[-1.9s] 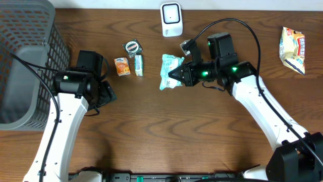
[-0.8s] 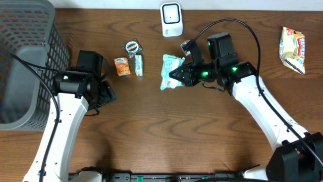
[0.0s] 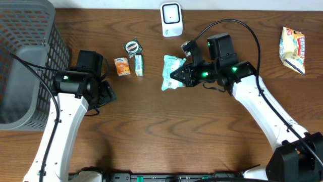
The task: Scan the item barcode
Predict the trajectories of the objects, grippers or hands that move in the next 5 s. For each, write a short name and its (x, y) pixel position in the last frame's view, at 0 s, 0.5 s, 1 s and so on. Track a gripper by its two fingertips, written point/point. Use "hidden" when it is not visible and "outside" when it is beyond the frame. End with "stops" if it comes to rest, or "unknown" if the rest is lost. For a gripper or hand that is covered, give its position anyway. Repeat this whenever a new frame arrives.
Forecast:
mint green wipes pouch: (174, 73) hidden hidden hidden hidden (203, 82) (200, 88) (204, 89) (205, 89) (206, 89) (193, 55)
robot's right gripper: (172, 75)/(173, 75) (205, 68)/(206, 68) (213, 79)/(214, 79) (190, 98)/(199, 93) (196, 91)/(196, 91) (212, 85)/(212, 85) (197, 97)/(202, 93) (189, 87)/(204, 81) (200, 88)/(215, 85) (206, 93)/(207, 92) (193, 54)/(194, 54)

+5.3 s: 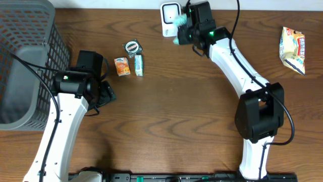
mint green wipes pouch: (182, 29) (178, 15) (176, 6) (179, 6) (194, 10) (251, 34) (272, 60) (273, 57) stops
robot's right gripper: (181, 29)/(183, 29) (176, 5)/(178, 5) (176, 12)/(177, 12) (175, 9)/(177, 9) (195, 11)/(196, 10) (254, 33)/(255, 32) (266, 50)/(289, 50) (221, 33)/(238, 36) (166, 43)/(186, 43) (132, 48)/(151, 46) (132, 63)/(145, 62)

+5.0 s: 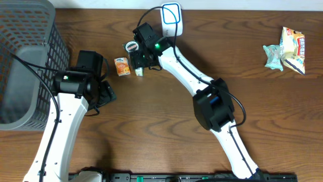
small teal tissue pack: (139, 65) (151, 71) (184, 77) (193, 79) (193, 79) (192, 78) (192, 79) (191, 76) (188, 70) (182, 67) (180, 64)
robot's right gripper: (132, 63)/(145, 62) (151, 73)/(153, 73) (183, 82)/(193, 82) (188, 82)/(200, 81) (187, 82)/(198, 81) (194, 74)/(203, 74) (189, 80)/(196, 80) (192, 80)/(192, 80) (182, 70)/(182, 70) (178, 67)/(178, 67) (178, 66)/(178, 66)

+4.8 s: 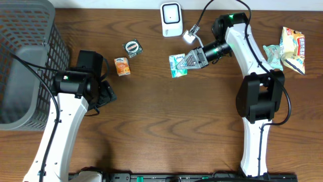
small teal tissue pack: (178, 65) (182, 62) (186, 58) (187, 57) (187, 56) (187, 57) (187, 57) (187, 57) (186, 55) (184, 53) (181, 36)
robot's right gripper: (178, 67)/(178, 67) (181, 63)/(181, 63) (186, 58)/(186, 58) (186, 57)/(186, 57) (186, 57)/(186, 57) (187, 57)/(187, 57) (187, 57)/(187, 57) (187, 57)/(187, 57) (187, 57)/(187, 57) (183, 53)/(183, 53) (180, 43)/(180, 43)

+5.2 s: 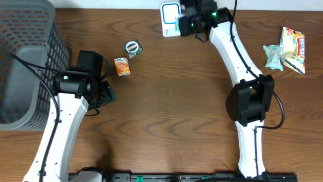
small teal tissue pack: (181, 24) hidden hidden hidden hidden hidden hidden (274, 56) (250, 58) (245, 59) (248, 59)
robot's right gripper: (181, 26)/(182, 26) outside (174, 12)/(174, 12) (177, 8)/(177, 8) (173, 12)/(173, 12) (188, 9)/(188, 9) (253, 32)/(254, 32) (271, 50)/(296, 45) (240, 43)/(263, 38) (227, 47)/(233, 46) (232, 60)/(232, 60)

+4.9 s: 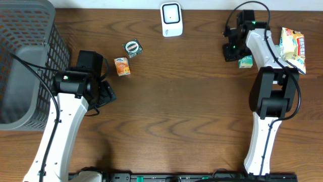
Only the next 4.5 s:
small teal tissue pack: (245, 59) (260, 59) stops
small orange tissue pack: (122, 66) (122, 66) (122, 66) (122, 66) (122, 66) (122, 66) (122, 66) (122, 66) (132, 70) (155, 78)
robot's right gripper: (229, 58)/(229, 58) (249, 60)/(249, 60) (251, 53)/(253, 53) (196, 41)/(210, 41) (158, 54)/(172, 52) (135, 53)/(153, 49) (114, 38)/(131, 36) (116, 60)/(126, 59) (125, 70)/(133, 69) (154, 80)/(158, 80)

